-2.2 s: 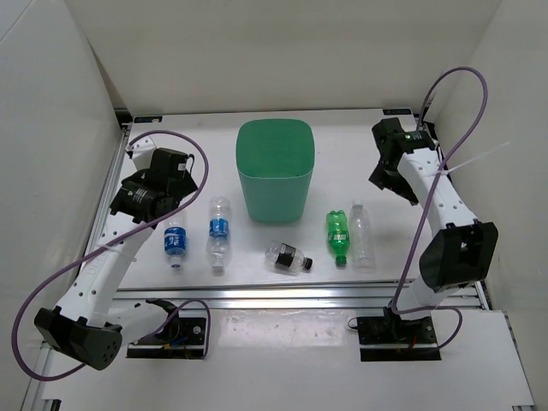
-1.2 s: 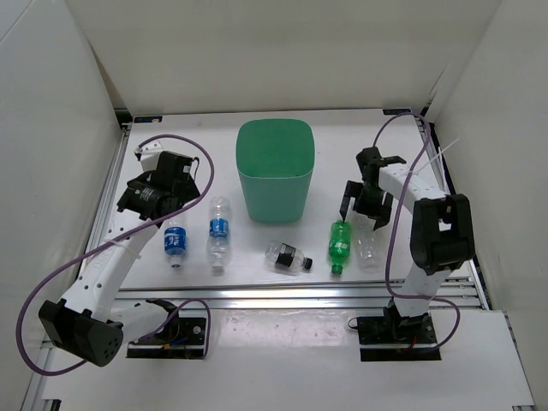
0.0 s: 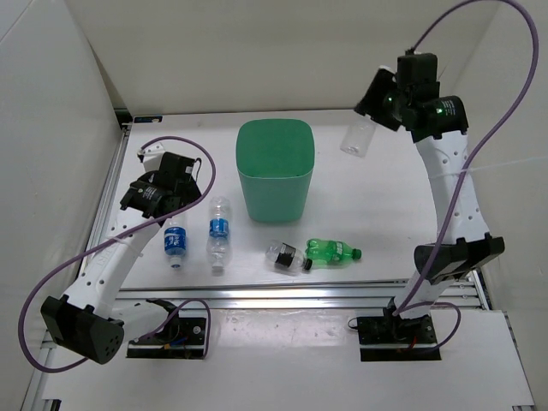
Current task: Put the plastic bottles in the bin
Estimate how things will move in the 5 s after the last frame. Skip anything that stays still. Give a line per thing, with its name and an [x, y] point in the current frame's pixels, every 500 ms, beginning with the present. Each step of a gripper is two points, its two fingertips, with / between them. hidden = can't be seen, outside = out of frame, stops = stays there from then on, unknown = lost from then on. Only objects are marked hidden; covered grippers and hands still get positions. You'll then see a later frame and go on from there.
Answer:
clear unlabelled bottle: [367, 115] [274, 142] [268, 182] [272, 189] stops
clear bottle with blue label: [176, 233] [176, 233] [176, 233] [175, 233] [176, 215] [188, 172] [234, 108] [276, 127] hidden hidden hidden
robot's left gripper: [158, 207]/[187, 194] [159, 215]/[188, 202] [147, 239]/[173, 226] [156, 237]/[180, 225] [163, 239]/[181, 229] [171, 175]/[189, 162] [230, 112]/[253, 102] [254, 129]/[284, 119] [169, 169]/[197, 151] [171, 199]/[195, 180] [173, 199]/[197, 180]
robot's right gripper: [356, 109]/[375, 118] [258, 131]/[286, 131] [286, 118]/[318, 117] [288, 131]/[320, 128] [298, 137]/[329, 133] [301, 142]/[333, 139] [307, 140]/[339, 139] [319, 139]/[352, 141] [347, 163]/[378, 173] [344, 188]/[370, 206] [331, 208]/[342, 236]

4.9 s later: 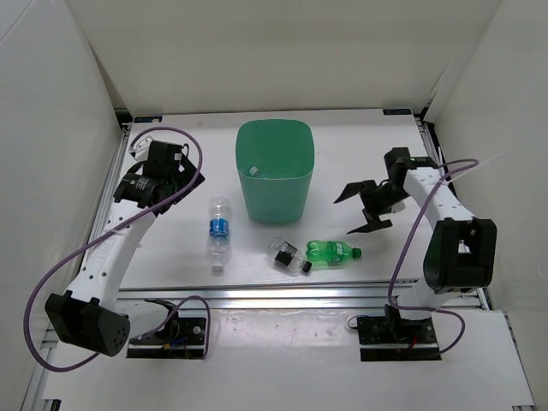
clear bottle with blue label: [219, 234] [219, 234] [219, 234] [219, 234] [219, 234] [219, 234] [219, 234] [219, 234] [218, 233] [217, 173] [232, 120]
green soda bottle: [332, 252] [332, 252] [333, 253] [339, 242] [344, 202] [333, 148] [297, 133] [256, 167] [251, 171] stops
robot's left gripper: [173, 199]/[197, 180] [170, 207]/[195, 188] [168, 211]/[193, 192] [166, 212]/[192, 194] [165, 212]/[190, 194] [165, 213]/[191, 195] [170, 216]/[196, 199] [194, 232]/[220, 222] [212, 237]/[230, 232] [211, 217]/[226, 212] [226, 102]/[245, 96]
robot's right gripper: [336, 204]/[348, 233] [322, 233]/[332, 259] [326, 247]/[336, 268] [332, 248]/[339, 263] [339, 201]/[348, 218] [325, 134]/[340, 149] [279, 123]/[303, 131] [293, 122]/[325, 126] [311, 123]/[342, 129] [321, 123]/[350, 130] [319, 127]/[348, 135]

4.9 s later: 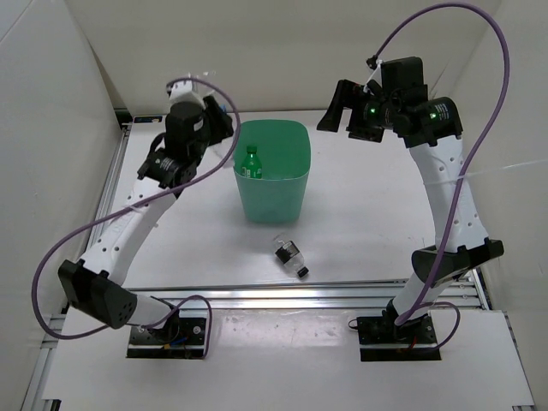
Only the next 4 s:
clear bottle with blue label: [217, 119] [282, 125] [278, 154] [277, 162] [276, 161] [271, 158] stops
small bottle with black label: [289, 255] [289, 255] [289, 255] [289, 255] [289, 255] [287, 254] [291, 253] [292, 231] [263, 148]
robot's left gripper: [213, 124]/[230, 118] [274, 124]/[292, 123] [261, 119]/[293, 120] [185, 188]/[216, 178] [173, 226]/[203, 213] [166, 233]/[197, 220] [162, 238]/[192, 224] [161, 239]/[190, 223] [162, 234]/[191, 219]
robot's right gripper: [319, 126]/[348, 134] [320, 128]/[350, 136] [325, 129]/[354, 137] [311, 229]/[339, 218] [293, 240]/[317, 224] [277, 243]/[299, 229] [281, 249]/[293, 242] [283, 226]/[297, 219] [250, 133]/[266, 125]

